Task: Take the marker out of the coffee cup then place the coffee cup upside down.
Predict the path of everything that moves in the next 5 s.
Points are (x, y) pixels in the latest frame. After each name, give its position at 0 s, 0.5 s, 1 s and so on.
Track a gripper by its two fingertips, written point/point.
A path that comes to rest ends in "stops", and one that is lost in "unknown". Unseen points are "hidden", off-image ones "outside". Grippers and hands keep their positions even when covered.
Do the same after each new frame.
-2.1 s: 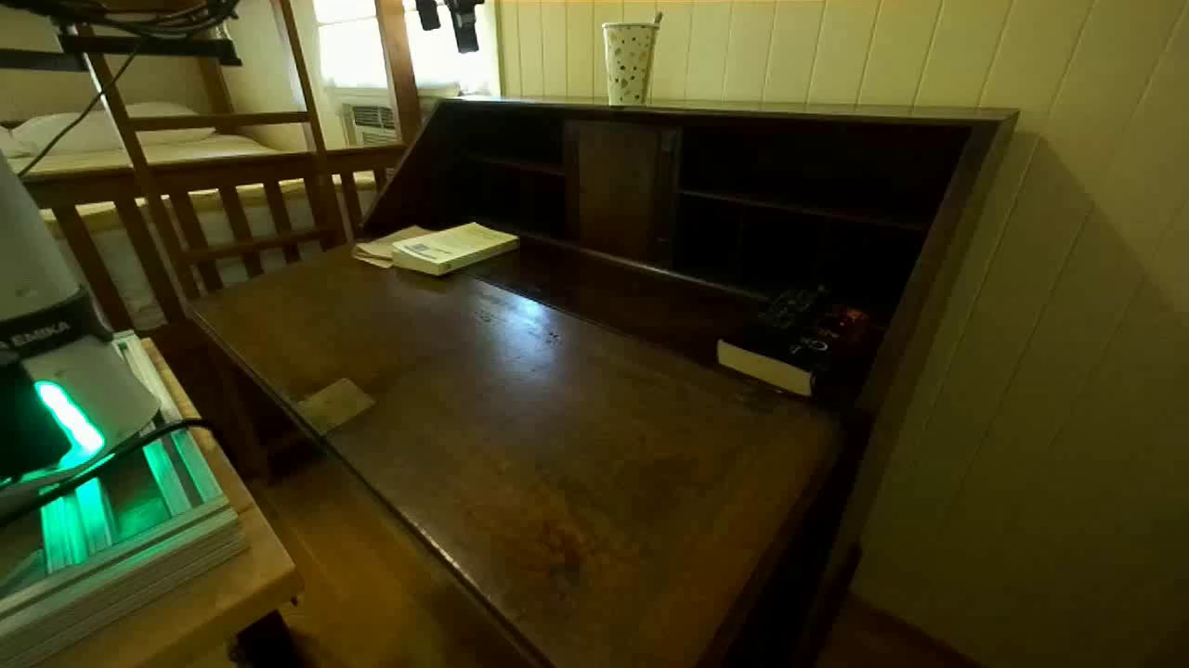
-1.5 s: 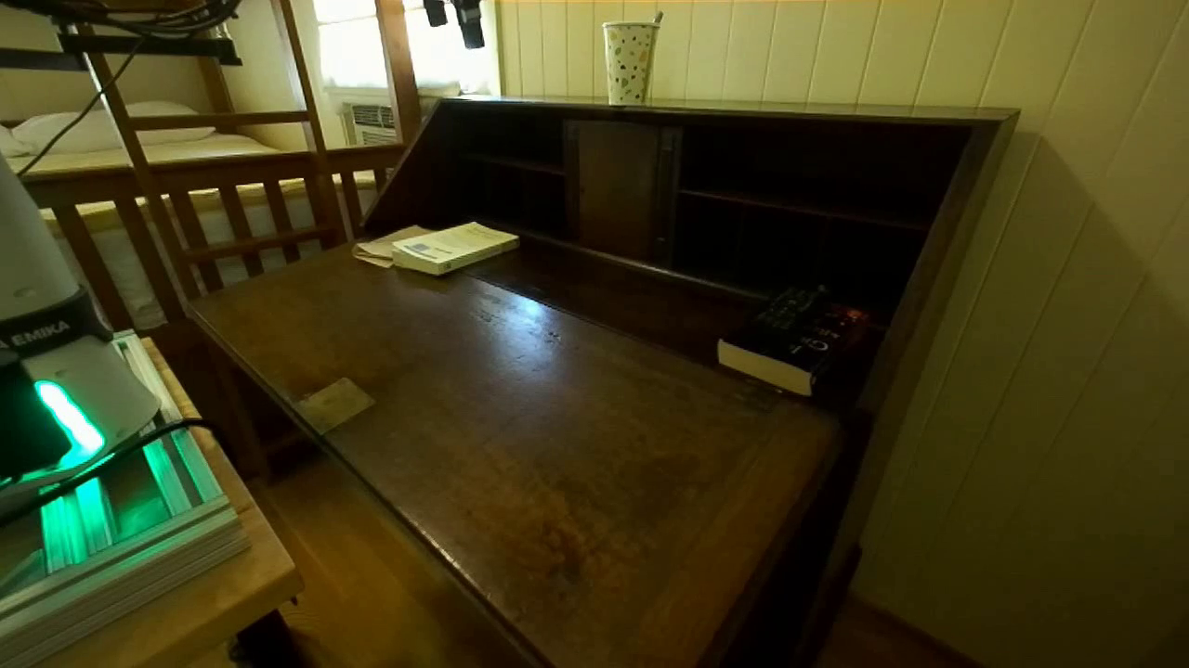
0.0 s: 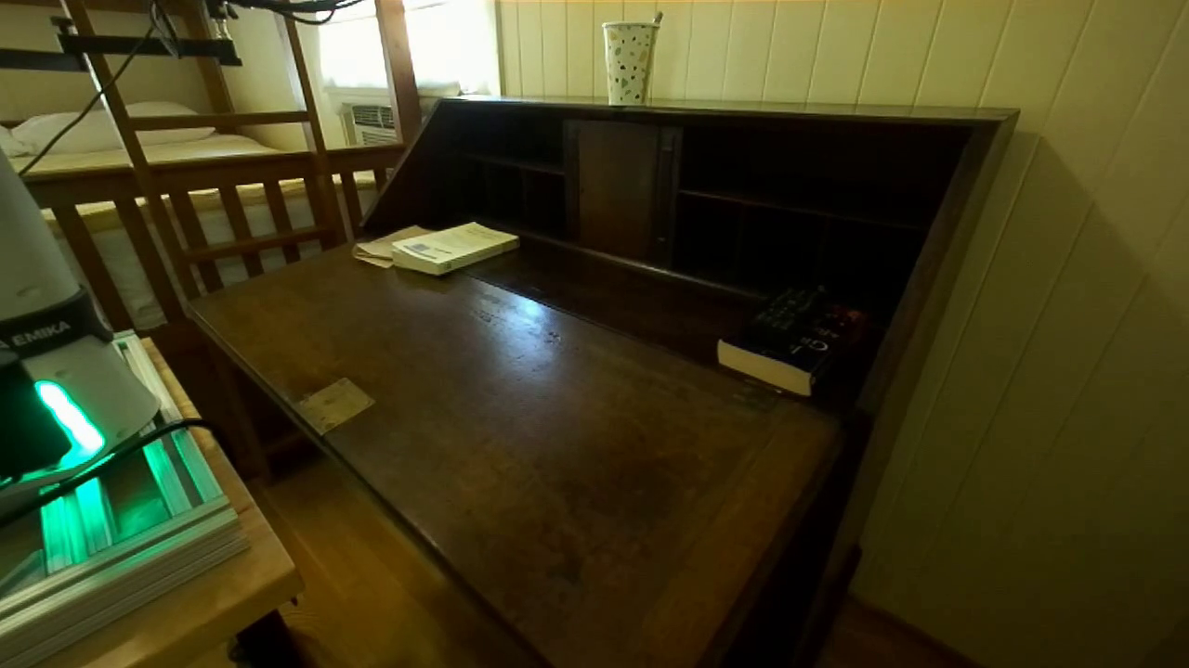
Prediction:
black and grey marker: (639, 54) (639, 54) (639, 54) (639, 54) (639, 54) (639, 54) (639, 54) (639, 54) (639, 53) (639, 40) (641, 20)
gripper: outside outside (672, 6)/(634, 6) (678, 12)/(650, 13) (683, 10)/(655, 12) (679, 13)/(653, 16) (671, 19)/(648, 21) (666, 22)/(656, 23) (666, 20)/(657, 21) outside outside

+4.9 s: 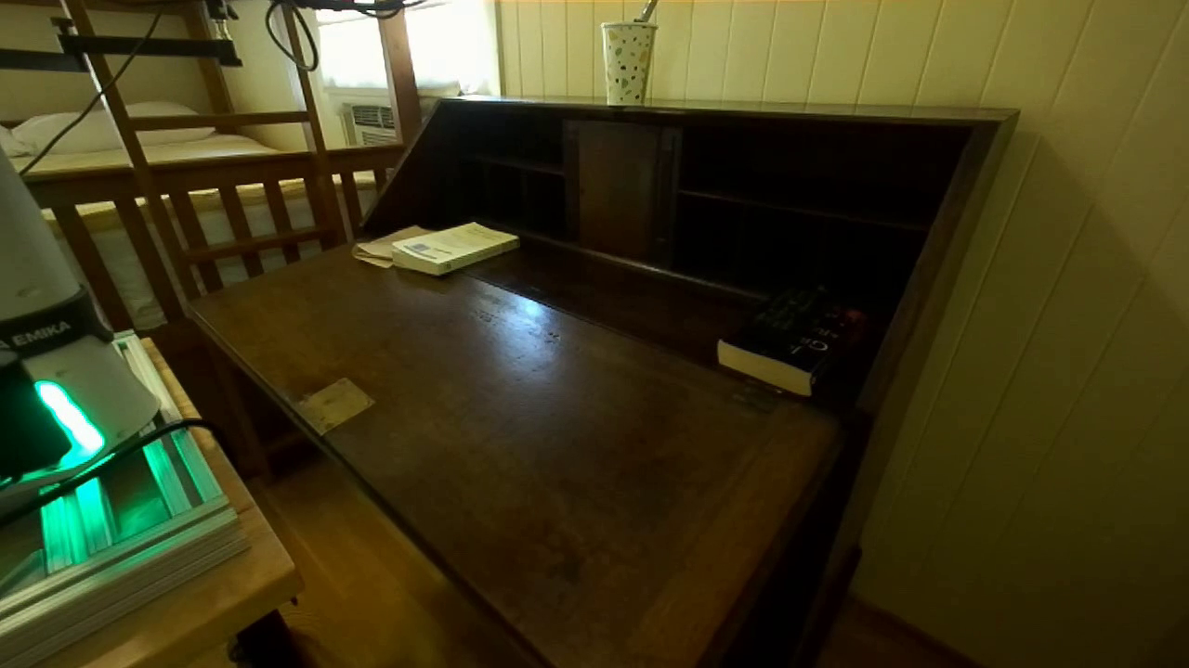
black and grey marker: (641, 22) (640, 7) hidden hidden (719, 2) (734, 41) (744, 68) (750, 84) (756, 100) stops
gripper: outside outside outside outside outside (778, 8)/(774, 3) (786, 35)/(782, 29) (791, 46)/(782, 29) (792, 39)/(780, 13) (756, 27)/(747, 4) (688, 38)/(682, 17)

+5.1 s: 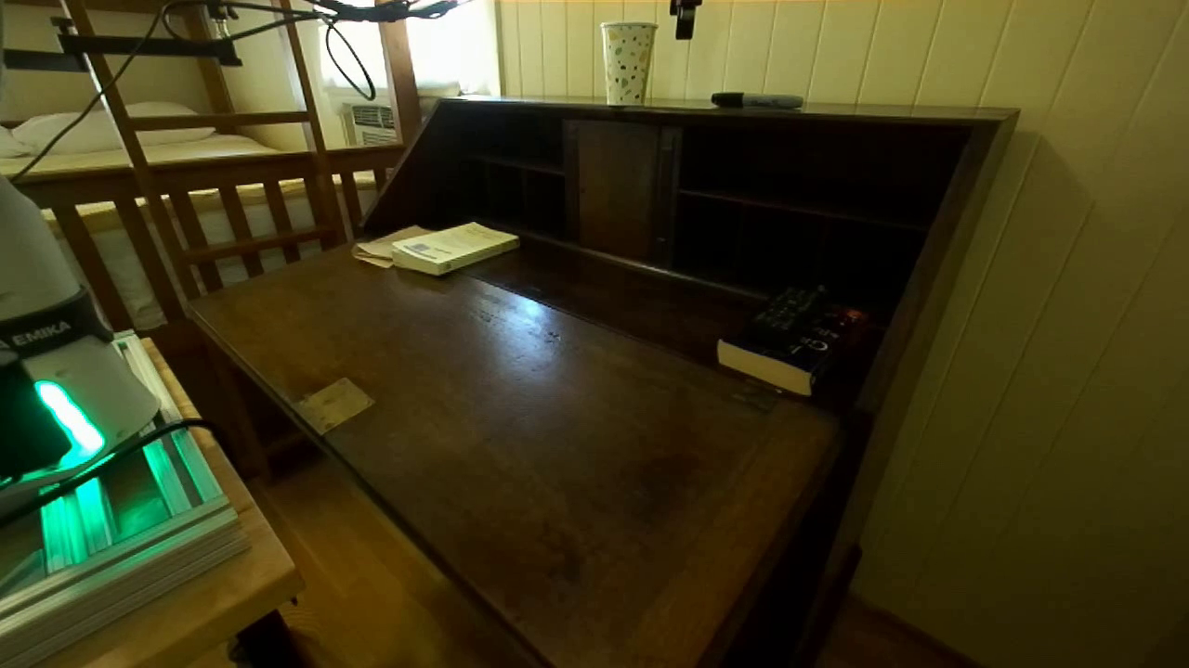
gripper: (685, 39)/(679, 17) (685, 41)/(680, 19) (679, 58)/(680, 32) (668, 62)/(673, 34) (652, 74)/(660, 48) (644, 79)/(662, 58) (636, 77)/(660, 59) (632, 82)/(659, 66) (624, 83)/(650, 68) (622, 89)/(641, 79) (625, 92)/(637, 84)

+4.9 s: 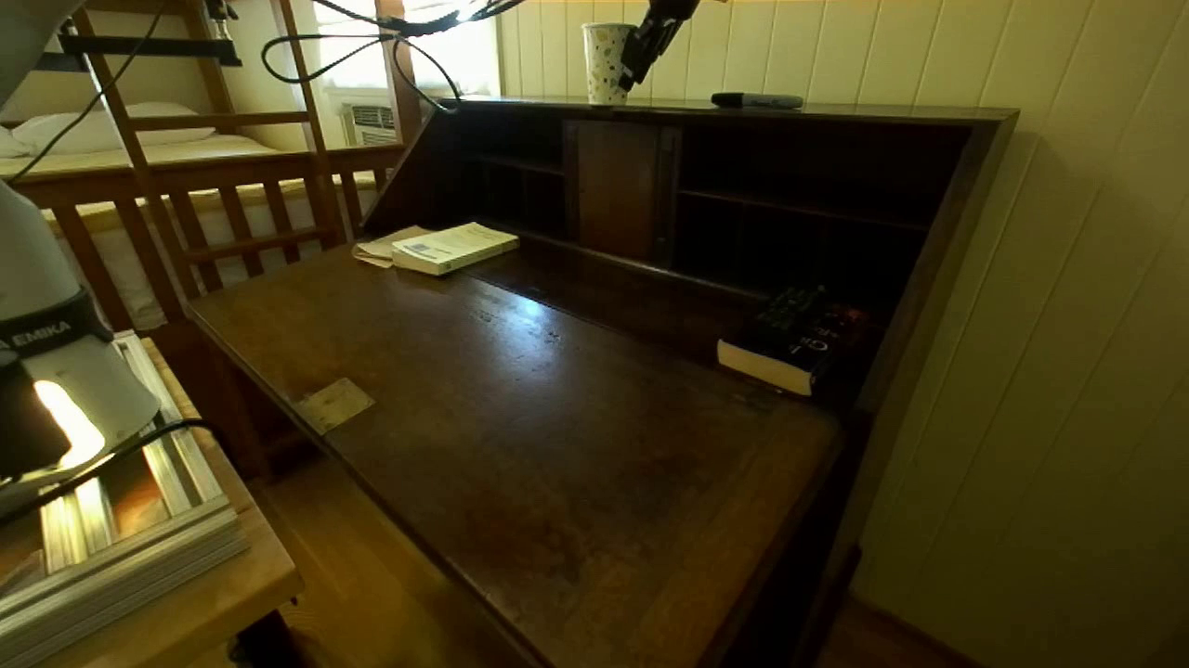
dotted paper coffee cup: (607, 63) (607, 63) (607, 63) (607, 63) (607, 63) (608, 63) (610, 63) (605, 59) (627, 61) (649, 61) (665, 59)
gripper: (625, 91)/(636, 84) (623, 86)/(646, 72) (637, 65)/(655, 44) (645, 46)/(647, 20) (640, 29)/(628, 3) (635, 46)/(622, 30) (624, 50)/(621, 47) (622, 48)/(621, 48) (641, 42)/(639, 42) (666, 37)/(664, 38) (681, 29)/(679, 30)

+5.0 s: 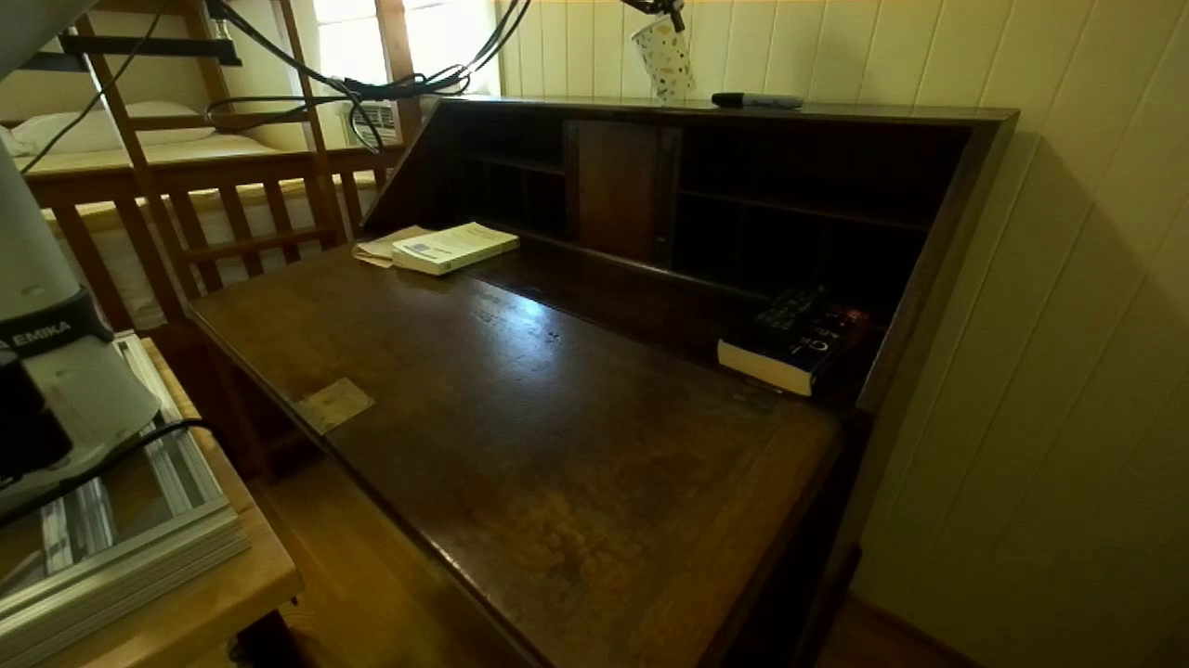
dotted paper coffee cup: (665, 59) (667, 59) (669, 61) (667, 63) (677, 73) stops
gripper: (681, 29)/(679, 30) (681, 27)/(680, 29) (679, 27)/(677, 28) (673, 28)/(671, 31) (683, 26)/(657, 51) (683, 16)/(641, 56) (671, 12)/(629, 43) (682, 15)/(644, 33) (688, 20)/(659, 22) (710, 30)/(686, 24) (719, 39)/(697, 33)

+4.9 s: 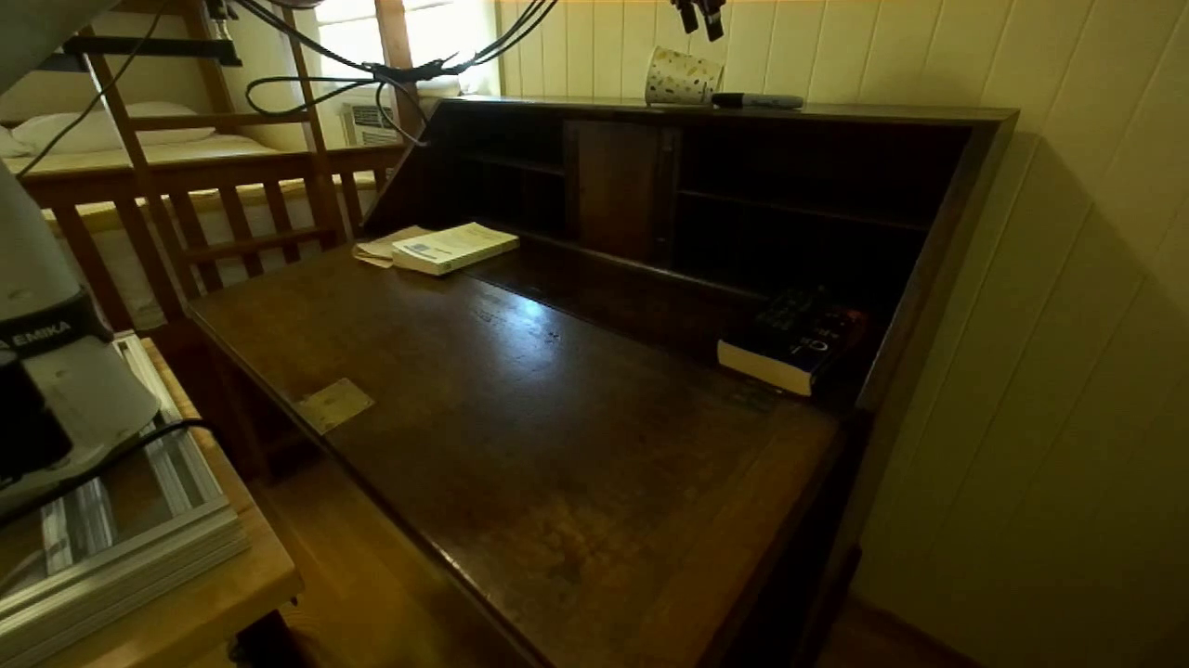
dotted paper coffee cup: (682, 78) (682, 78) (682, 78) (683, 77) (684, 76) (684, 72) (685, 67) (685, 61) (674, 35) (667, 26) (661, 19)
gripper: (716, 37)/(695, 31) (718, 49)/(697, 45) (715, 63)/(696, 59) (713, 70)/(698, 64) (714, 76)/(701, 70) (714, 81)/(705, 76) (714, 79)/(707, 75) (710, 65)/(700, 62) (699, 38)/(687, 37) (676, 16)/(664, 12) outside

